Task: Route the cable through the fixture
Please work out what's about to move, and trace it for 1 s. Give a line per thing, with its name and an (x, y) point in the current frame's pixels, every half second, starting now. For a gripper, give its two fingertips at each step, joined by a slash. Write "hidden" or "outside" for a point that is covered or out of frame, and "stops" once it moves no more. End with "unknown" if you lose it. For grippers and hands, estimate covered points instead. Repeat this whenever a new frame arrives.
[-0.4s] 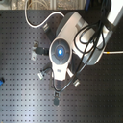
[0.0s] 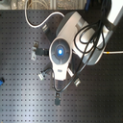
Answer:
robot's right gripper: (61, 57)/(61, 56) (61, 58)/(61, 56) (59, 57)/(59, 56)

